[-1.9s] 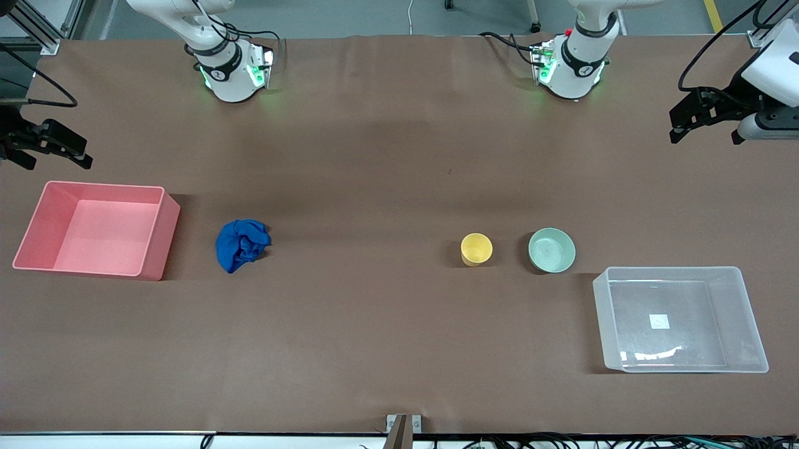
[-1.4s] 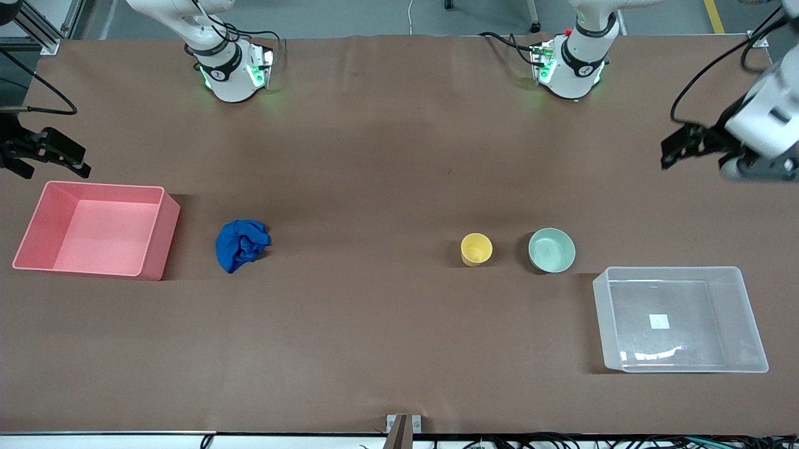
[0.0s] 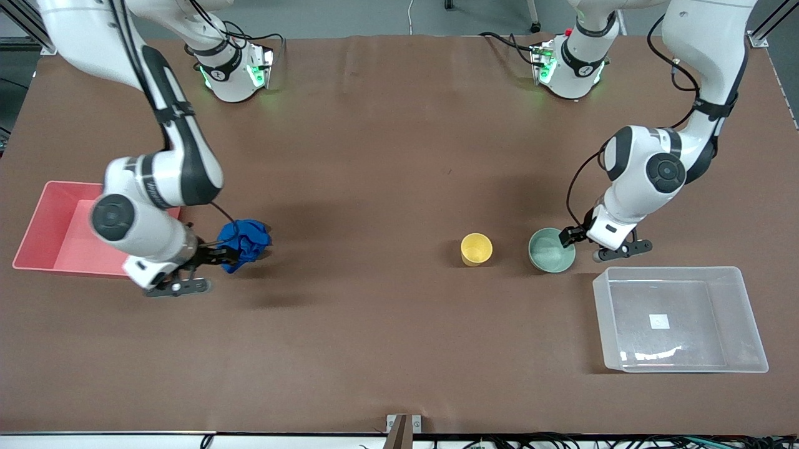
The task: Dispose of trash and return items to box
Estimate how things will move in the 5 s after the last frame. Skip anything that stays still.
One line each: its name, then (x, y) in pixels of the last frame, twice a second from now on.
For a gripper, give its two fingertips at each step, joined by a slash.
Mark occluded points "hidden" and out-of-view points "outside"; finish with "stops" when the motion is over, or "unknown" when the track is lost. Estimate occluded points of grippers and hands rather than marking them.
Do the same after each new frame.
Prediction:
blue crumpled cloth: (242, 244) (242, 244) (242, 244) (240, 244) (218, 240) (177, 232) (134, 225) (116, 229) (121, 236) stops
pale green bowl: (552, 251) (553, 255) (566, 263) (629, 282) (654, 296) (647, 305) (638, 307) stops
robot's left gripper: (564, 245)/(588, 240) (563, 248)/(569, 246) (580, 263)/(581, 262) (656, 284)/(657, 284) (680, 306)/(681, 307) (667, 312)/(668, 312) (660, 315)/(672, 318) (628, 286)/(666, 288) (542, 255)/(579, 252) (489, 244)/(521, 238) (480, 250)/(500, 245)
robot's right gripper: (195, 266)/(231, 262) (225, 250)/(257, 245) (233, 243)/(255, 240) (243, 240)/(247, 240) (227, 239)/(230, 239) (178, 226)/(182, 225) (129, 218)/(132, 218) (111, 222)/(115, 222) (93, 227)/(112, 228) (54, 243)/(94, 243) (48, 214)/(96, 214)

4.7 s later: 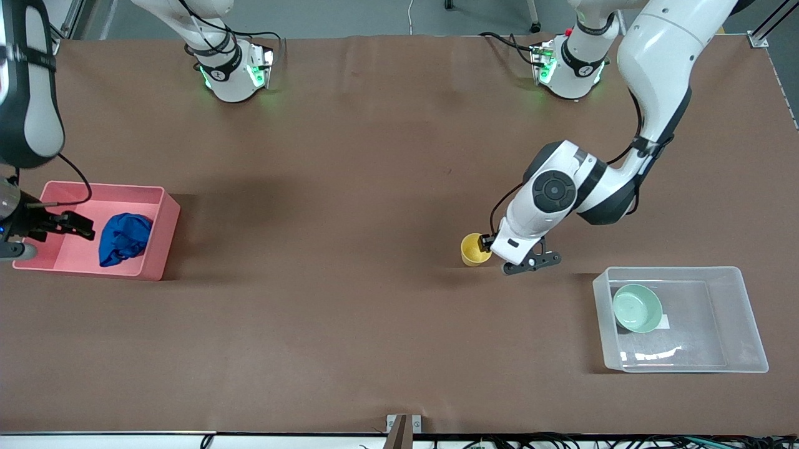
yellow cup: (476, 249) (476, 249) (487, 260) (585, 278) (655, 284) (651, 299) (643, 299) stops
robot's left gripper: (487, 249)/(513, 243) (479, 249)/(492, 246) (497, 258)/(498, 257) (599, 276)/(601, 276) (673, 287)/(675, 287) (666, 303)/(667, 303) (654, 303)/(674, 306) (691, 289)/(735, 292) (690, 234)/(745, 237) (677, 195)/(733, 197) (672, 166)/(726, 168)
robot's right gripper: (45, 237)/(90, 235) (57, 186)/(108, 185) (49, 163)/(102, 162) (30, 151)/(86, 150) (38, 159)/(92, 159) (35, 167)/(89, 166) stops

